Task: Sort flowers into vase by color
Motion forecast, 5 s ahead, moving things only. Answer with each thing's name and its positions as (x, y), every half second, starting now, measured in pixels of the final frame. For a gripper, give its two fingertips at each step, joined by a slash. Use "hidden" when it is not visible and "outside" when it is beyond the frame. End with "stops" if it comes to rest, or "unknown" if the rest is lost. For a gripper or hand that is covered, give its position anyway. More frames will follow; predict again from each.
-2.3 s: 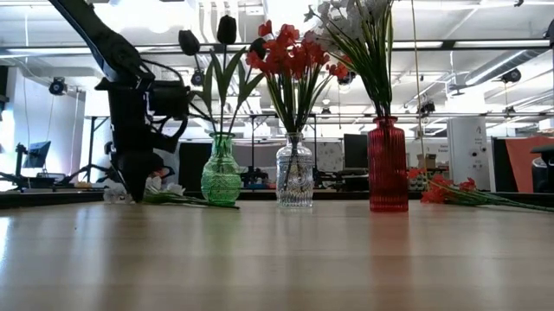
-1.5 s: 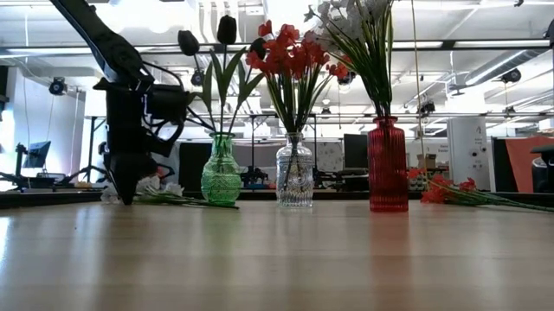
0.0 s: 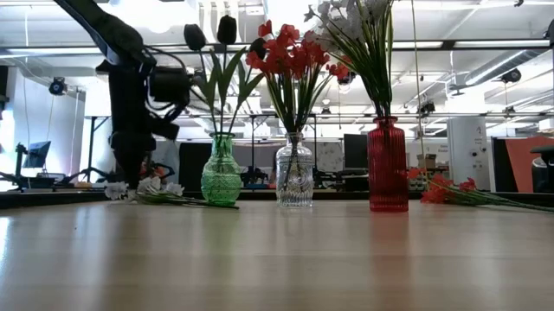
white flower bunch with green stems: (161, 194) (161, 194) (162, 194) (151, 195) (137, 195) (125, 195) stops
robot's left gripper: (132, 187)/(132, 188) (147, 181)/(146, 187) (149, 193)/(147, 200) (143, 198)/(142, 202) (123, 202)/(122, 204) (104, 203)/(102, 204) (103, 201)/(102, 202) (105, 191)/(103, 194) (117, 151)/(117, 154) (132, 117)/(131, 117) (165, 129)/(161, 131)

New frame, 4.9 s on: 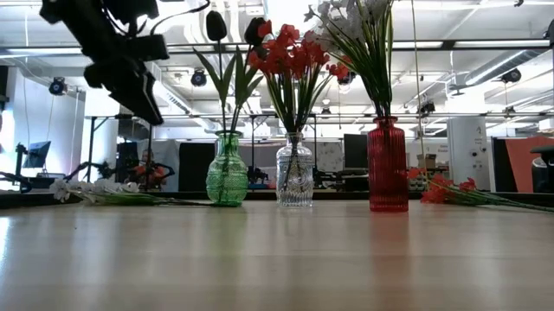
white flower bunch with green stems: (124, 194) (124, 194) (124, 194) (124, 194) (124, 194) (124, 195) (112, 195) (96, 195) (90, 190) (103, 164) (124, 127)
black tulip bunch: (231, 85) (233, 85) (231, 85) (230, 86) (232, 85) (231, 85) (234, 92) (235, 97) stops
robot's left gripper: (160, 123)/(156, 124) (169, 153)/(165, 158) (170, 165)/(168, 172) (160, 179)/(160, 186) (163, 191)/(161, 200) (163, 200)/(162, 206) (159, 204)/(159, 205) (150, 203)/(150, 204) (150, 198)/(150, 198) (164, 154)/(164, 154) (177, 108)/(177, 108)

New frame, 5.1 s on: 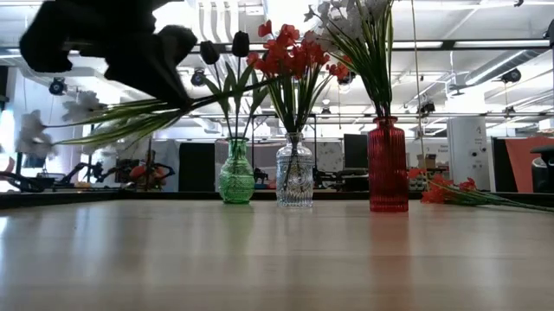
white flower bunch with green stems: (128, 119) (163, 76) (165, 58) (167, 41) (169, 23) (151, 14) (251, 36) hidden hidden hidden hidden
robot's left gripper: (184, 105)/(184, 105) (214, 67)/(214, 67) (238, 24)/(238, 24) (246, 4)/(246, 4) outside outside outside outside outside outside outside
robot's right gripper: outside outside outside/(297, 10) outside/(293, 24) (281, 4)/(289, 18) (288, 11)/(289, 12) (315, 36)/(316, 37) (325, 5)/(326, 6) outside outside outside

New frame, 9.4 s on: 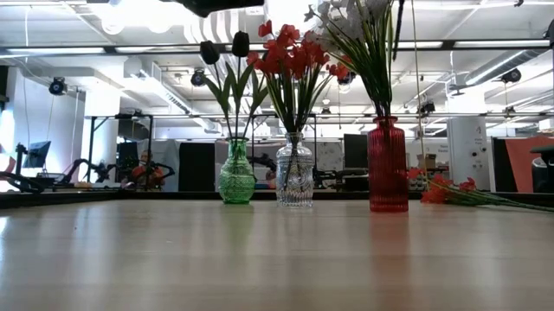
white flower bunch with green stems: (402, 0) (408, 0) (414, 0) (413, 0) (414, 0) (414, 0) (412, 0) stops
robot's left gripper: outside (248, 2)/outside (249, 4)/outside (249, 3)/outside (249, 3)/outside (250, 2)/outside (250, 1)/outside (250, 1)/outside (252, 4)/outside (285, 28)/(282, 25) (289, 35)/(288, 35)
robot's right gripper: outside outside outside outside (393, 5)/(393, 5) (393, 8)/(394, 8) (390, 13)/(391, 13) (387, 20)/(388, 20) (387, 15)/(388, 16) stops

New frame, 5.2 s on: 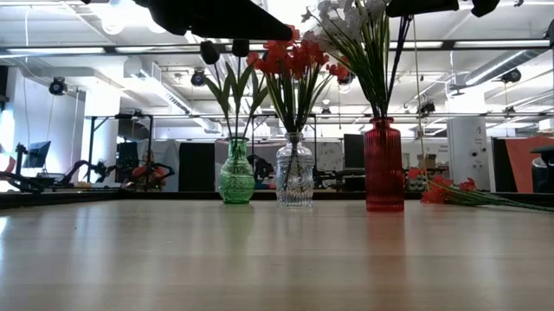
white flower bunch with green stems: (409, 0) (405, 0) (404, 0) (404, 0) (401, 1) (396, 4) (394, 7) (391, 8) (386, 11) (381, 13) (380, 21)
robot's right gripper: (386, 13)/(387, 14) (383, 19)/(384, 19) (382, 22)/(383, 22) (382, 24)/(383, 24) (379, 35)/(379, 35) (376, 40)/(377, 40) (375, 45)/(376, 45) (375, 46)/(376, 47) (371, 35)/(372, 35) (364, 47)/(364, 47) (365, 53)/(366, 53)

